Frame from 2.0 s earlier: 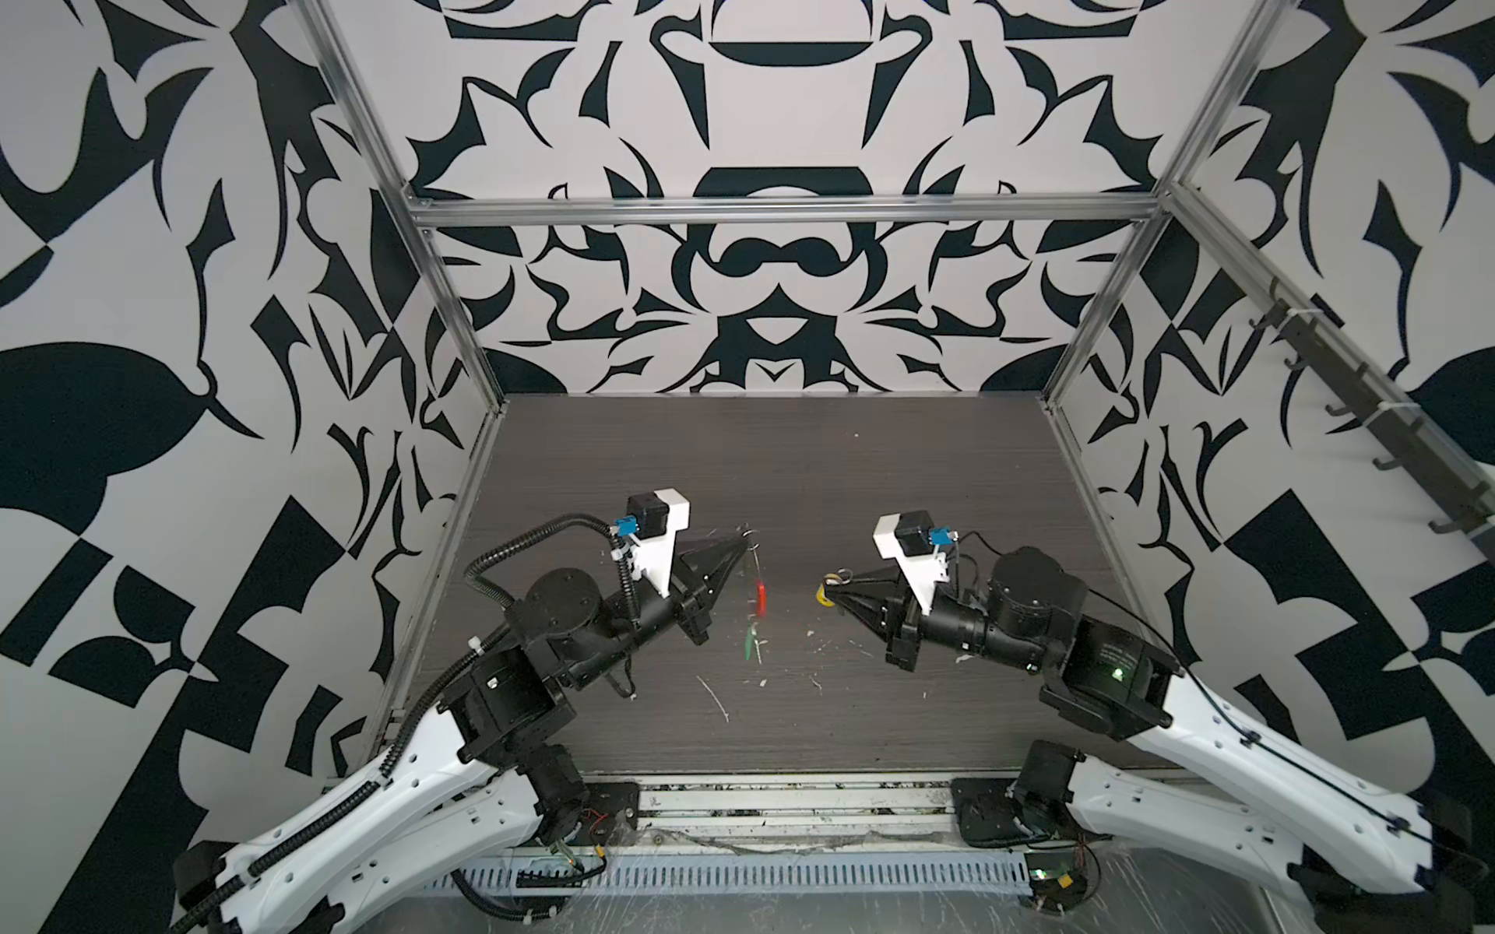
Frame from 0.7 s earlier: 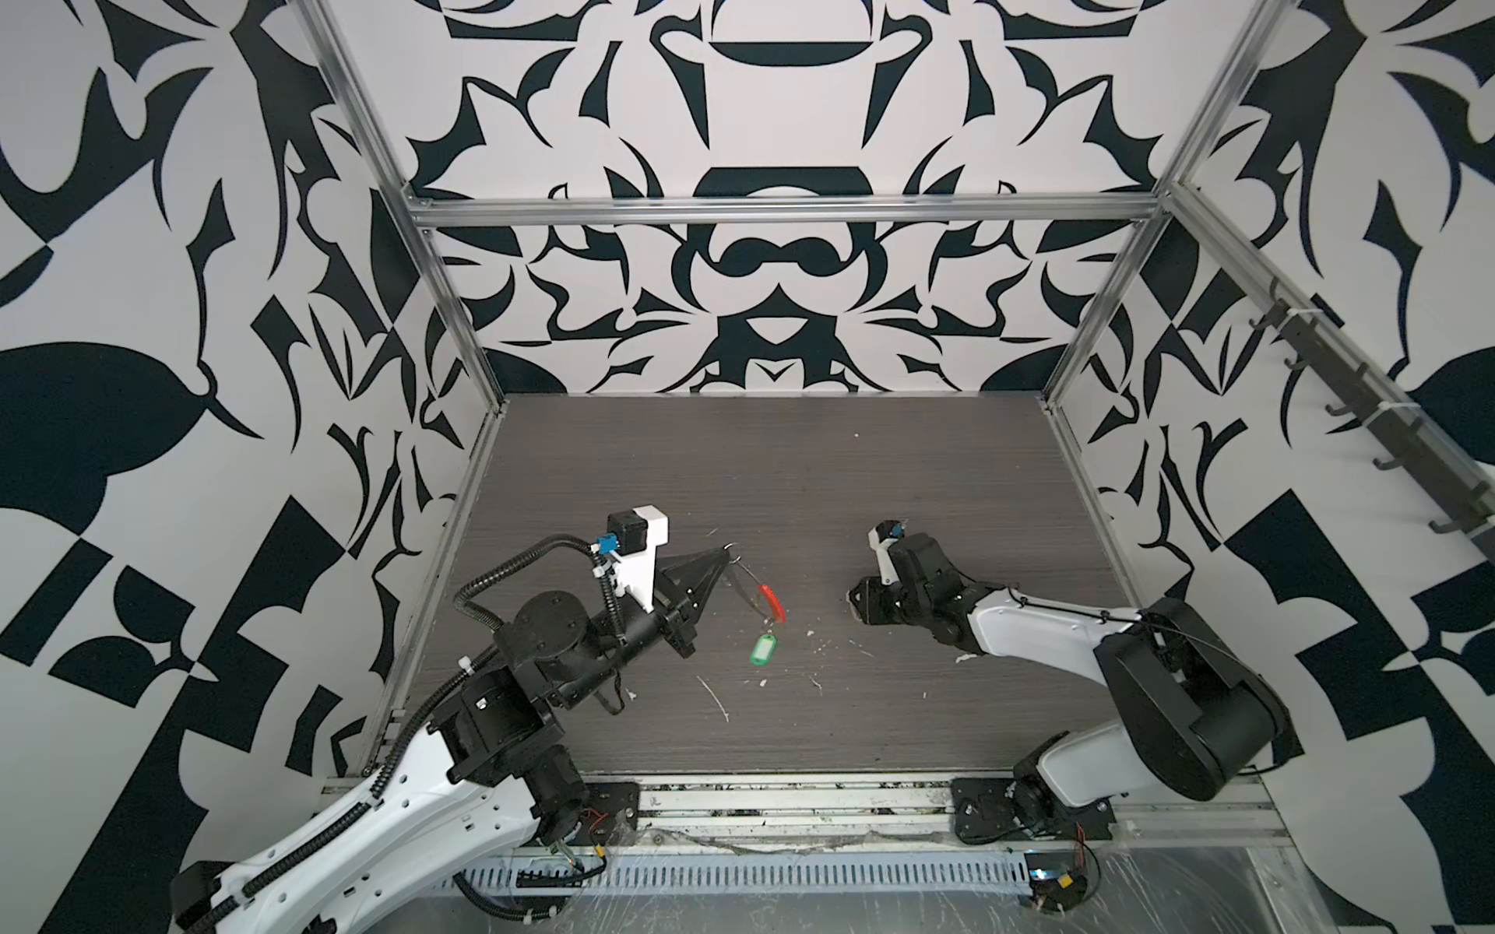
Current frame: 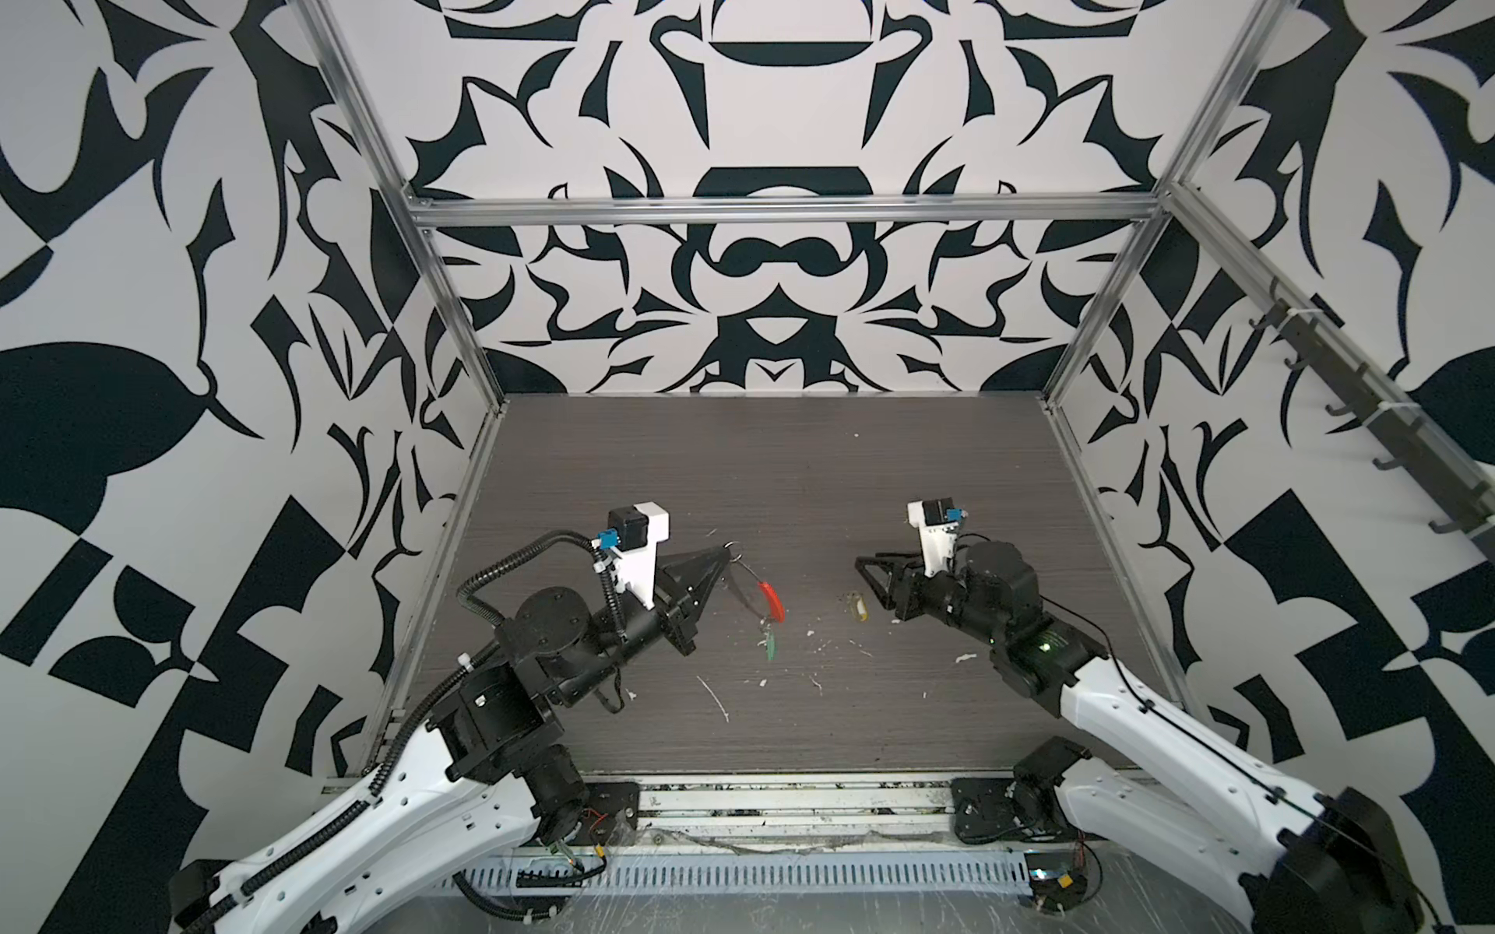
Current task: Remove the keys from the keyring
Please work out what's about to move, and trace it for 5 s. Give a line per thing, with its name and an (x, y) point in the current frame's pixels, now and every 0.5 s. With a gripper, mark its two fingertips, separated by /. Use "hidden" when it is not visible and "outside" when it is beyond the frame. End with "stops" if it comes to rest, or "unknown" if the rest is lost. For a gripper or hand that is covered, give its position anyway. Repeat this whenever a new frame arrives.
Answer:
large metal keyring with red grip: (752, 591) (768, 597) (773, 602) (774, 601) (778, 599) stops
green-capped key: (769, 644) (772, 655) (772, 648) (768, 642) (771, 644) (772, 645) (774, 656) (777, 655) (800, 636) (820, 617) (821, 605)
robot's left gripper: (729, 552)/(729, 552) (749, 549)/(749, 549) (770, 560)/(770, 560) (772, 559)/(772, 559) (772, 554)/(772, 554) (768, 554)/(768, 554) (769, 553)/(769, 553) (768, 552)/(768, 552) (743, 550)/(743, 550) (729, 561)/(733, 564) (705, 560)/(733, 570)
robot's right gripper: (858, 563)/(876, 558) (826, 605)/(833, 591) (801, 653)/(805, 631) (783, 660)/(786, 638) (773, 656)/(775, 640) (778, 648)/(782, 629) (777, 646)/(782, 627) (779, 635)/(779, 635) (808, 619)/(808, 618) (831, 606)/(832, 606) (836, 589)/(836, 589)

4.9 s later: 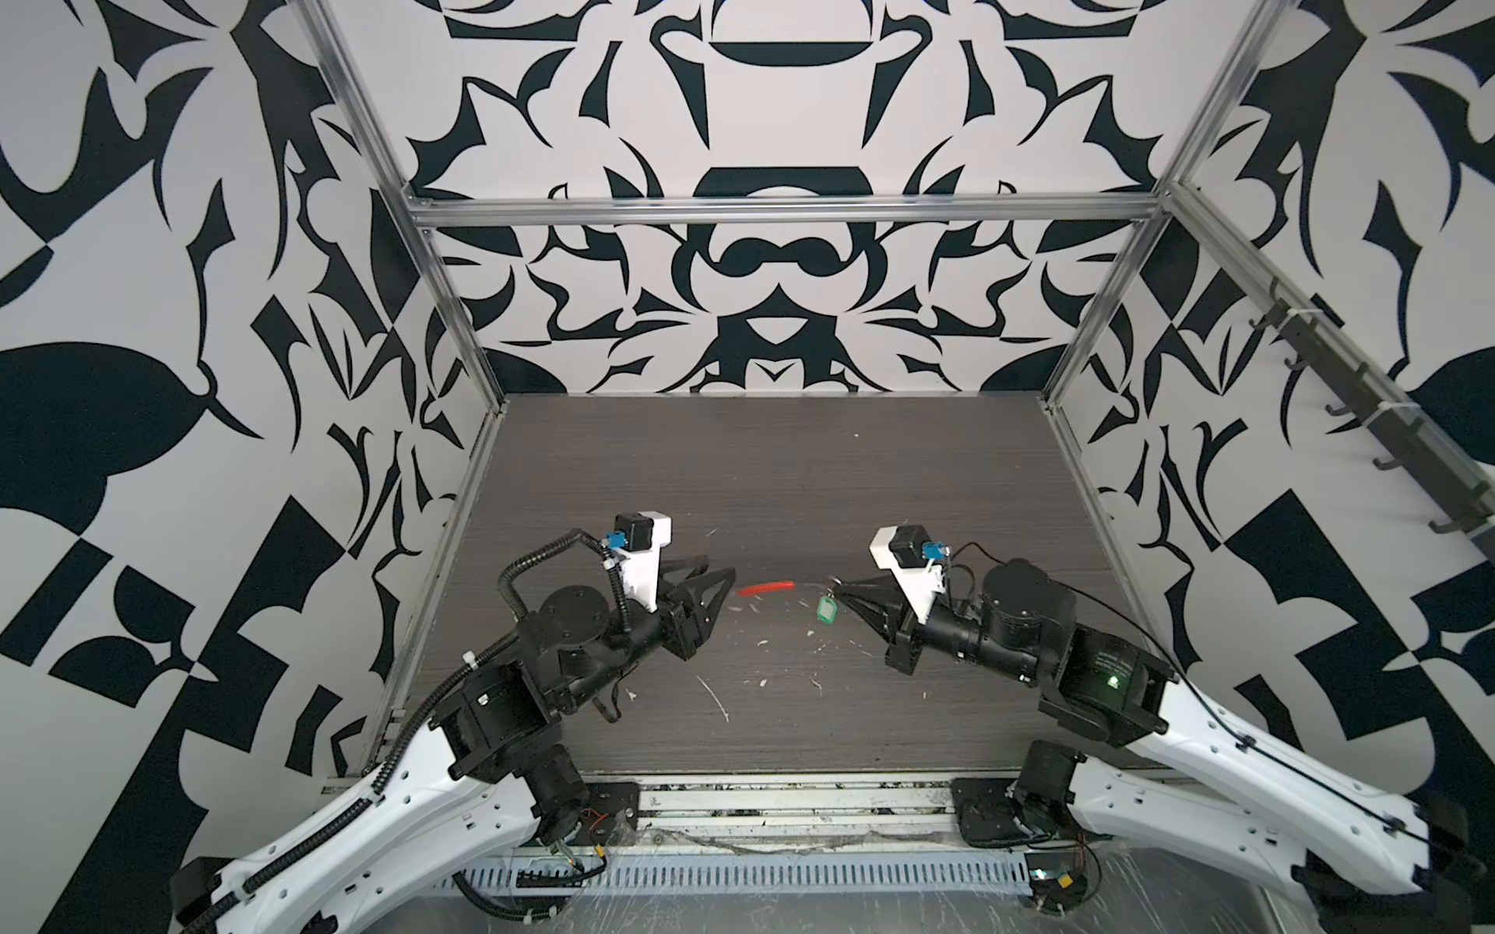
large metal keyring with red grip: (782, 586) (787, 605) (776, 633) (782, 644) (819, 643) (819, 635) (787, 623) stops
green-capped key: (827, 607) (806, 600) (808, 630) (811, 639) (814, 637) (809, 626) (799, 607) stops
robot's left gripper: (710, 561)/(735, 573) (741, 574)/(765, 592) (789, 592)/(804, 623) (807, 598)/(816, 624) (814, 617)/(814, 618) (802, 600)/(802, 600) (792, 583)/(792, 583) (792, 575)/(792, 575) stops
robot's right gripper: (836, 590)/(836, 590) (835, 595)/(835, 595) (823, 617)/(824, 617) (815, 625)/(815, 625) (818, 619)/(818, 619) (823, 610)/(825, 590) (829, 575)/(838, 550) (823, 573)/(829, 545) (800, 590)/(802, 566) (805, 578)/(806, 562) (801, 570)/(801, 570)

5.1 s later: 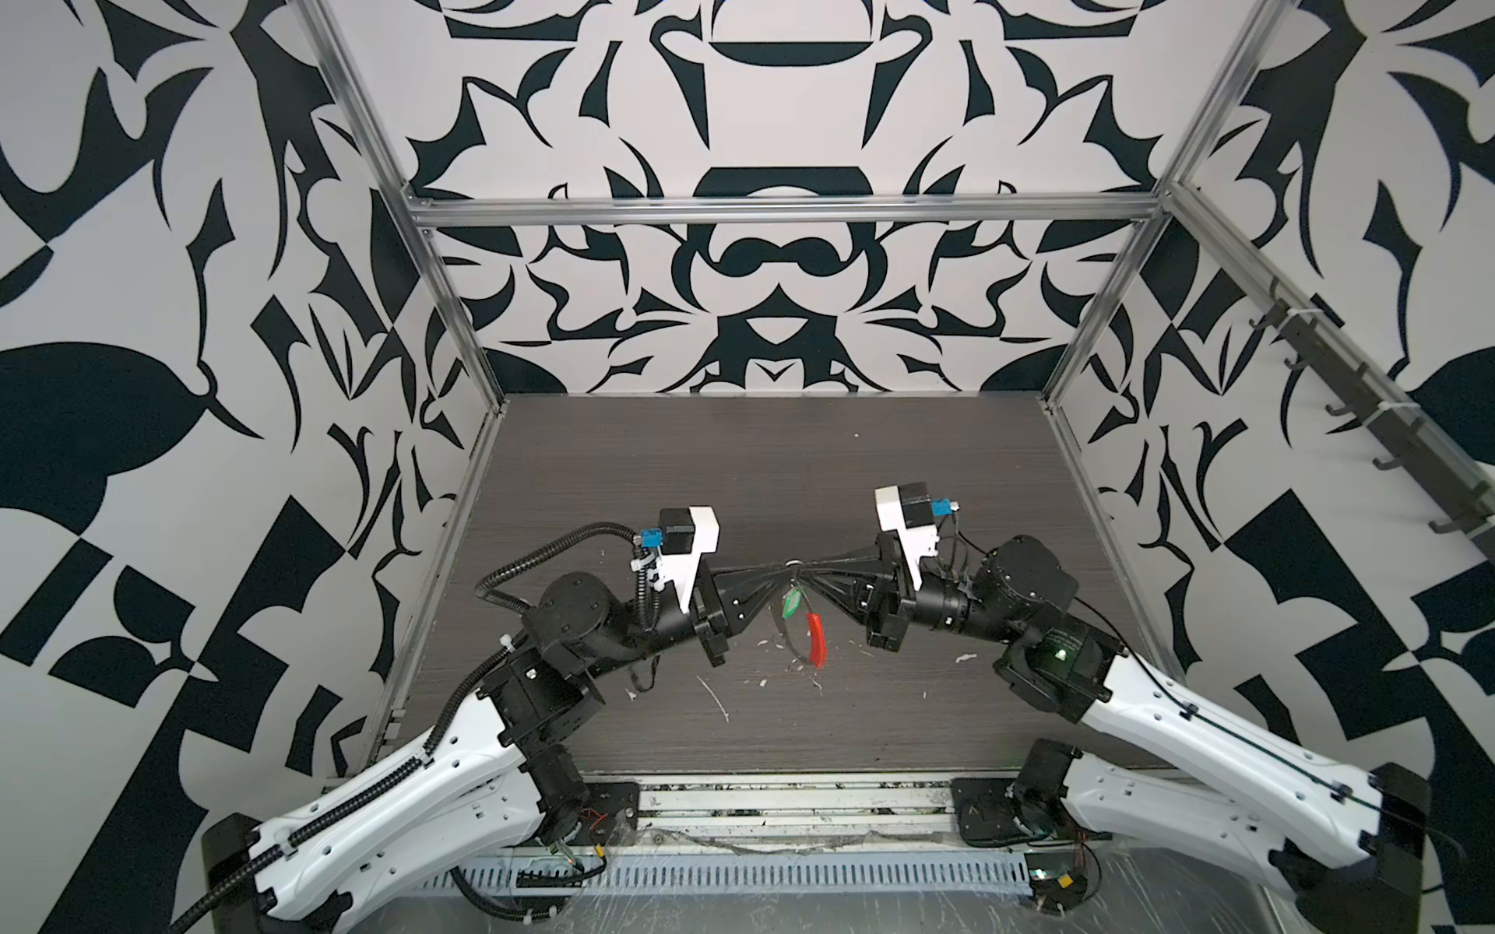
large metal keyring with red grip: (797, 616) (782, 605) (806, 635) (803, 655) (811, 656) (804, 628) stops
green-capped key: (790, 600) (806, 607) (808, 623) (812, 637) (816, 639) (804, 609) (804, 591) stops
robot's left gripper: (791, 569)/(792, 572) (767, 568)/(779, 592) (797, 586)/(807, 605) (813, 609)/(816, 617) (816, 615)/(816, 615) (799, 581)/(799, 581) stops
robot's right gripper: (800, 570)/(800, 570) (813, 576)/(813, 576) (819, 603)/(819, 602) (821, 616)/(821, 616) (821, 617)/(822, 613) (829, 610)/(836, 578) (811, 594)/(818, 565) (801, 599)/(807, 568) (815, 606)/(819, 573) (825, 577)/(827, 561) (816, 572)/(816, 571)

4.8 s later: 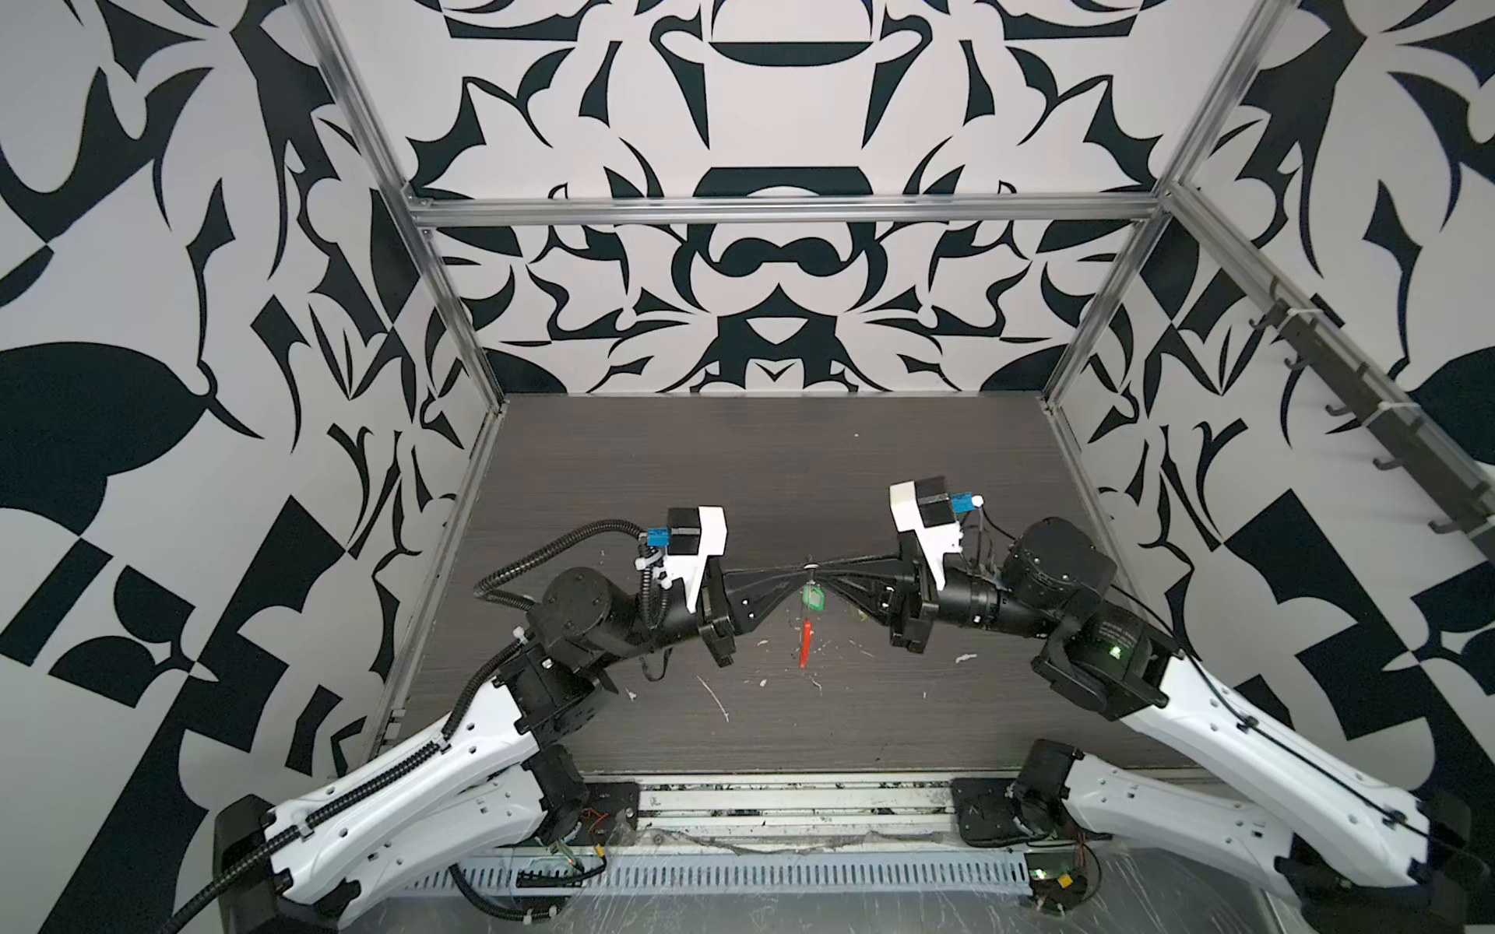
large metal keyring with red grip: (806, 619) (804, 623) (807, 640) (814, 652) (822, 663) (819, 660) (816, 657) (807, 621) (818, 624) (814, 628) (807, 634)
green-capped key: (813, 598) (811, 600) (812, 620) (819, 637) (827, 651) (826, 644) (825, 637) (811, 600) (816, 599) (816, 602) (805, 609)
robot's left gripper: (807, 573)/(807, 573) (807, 572)/(807, 572) (784, 574)/(794, 598) (809, 608)/(816, 628) (818, 617)/(823, 636) (827, 629)/(827, 632) (826, 621)/(826, 621) (802, 575)/(802, 575) (810, 576)/(810, 576) stops
robot's right gripper: (816, 572)/(816, 568) (816, 574)/(816, 573) (818, 589)/(818, 589) (830, 617)/(830, 617) (831, 628)/(831, 627) (832, 628)/(832, 628) (832, 620)/(832, 618) (842, 589)/(850, 559) (829, 597)/(838, 565) (818, 611)/(822, 578) (814, 602)/(814, 601)

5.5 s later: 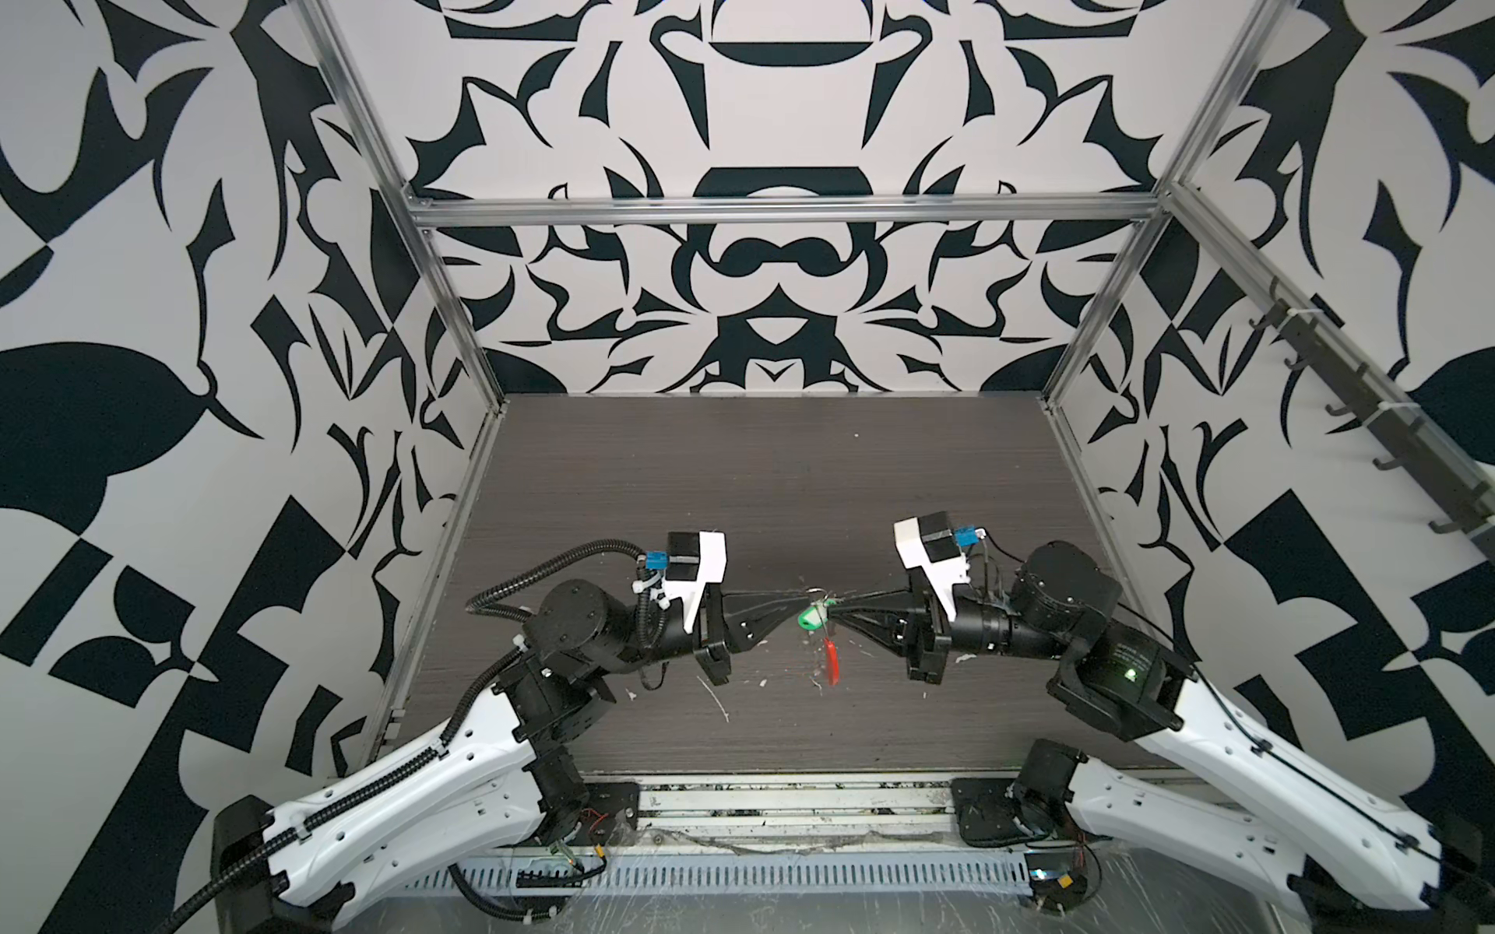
large metal keyring with red grip: (827, 637) (805, 657) (806, 665) (806, 666) (815, 663) (818, 659) (810, 649) (810, 640) (803, 640) (799, 646) (803, 653)
robot's right gripper: (829, 608)/(829, 606) (826, 631)/(826, 629) (824, 633)/(824, 631) (830, 630)/(830, 628) (840, 621)/(840, 619) (842, 615)/(842, 613) (844, 611)/(844, 609) (829, 611)/(829, 610) (806, 617)/(806, 616) (836, 650)/(834, 619) (827, 603)/(828, 571)

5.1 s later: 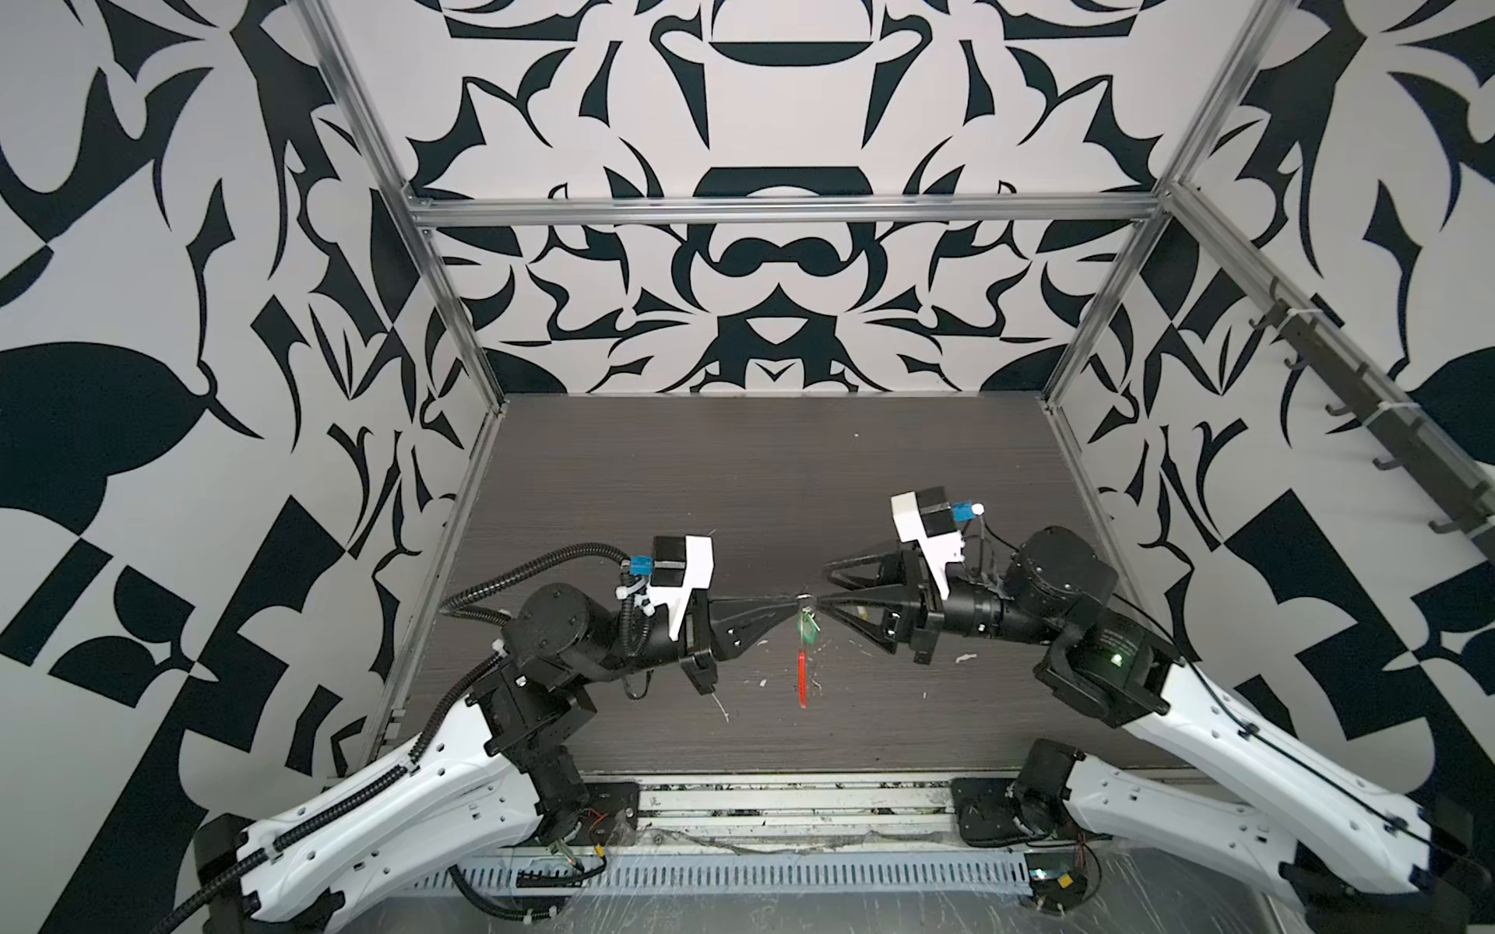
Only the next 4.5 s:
green-capped key: (808, 628) (806, 632) (806, 633) (802, 625) (801, 629) (805, 629) (828, 636) (834, 659) stops
robot's left gripper: (797, 603)/(797, 603) (797, 605)/(797, 605) (796, 606)/(796, 606) (791, 599)/(791, 599) (790, 597)/(790, 597) (788, 591)/(790, 600) (786, 589)/(795, 619) (806, 611)/(813, 634) (817, 624)/(821, 637) (819, 632)/(819, 632)
robot's right gripper: (820, 600)/(821, 571) (821, 599)/(820, 570) (814, 602)/(811, 581) (812, 604)/(809, 588) (802, 604)/(800, 597) (800, 601)/(800, 601) (821, 613)/(821, 612) (829, 636)/(829, 636) stops

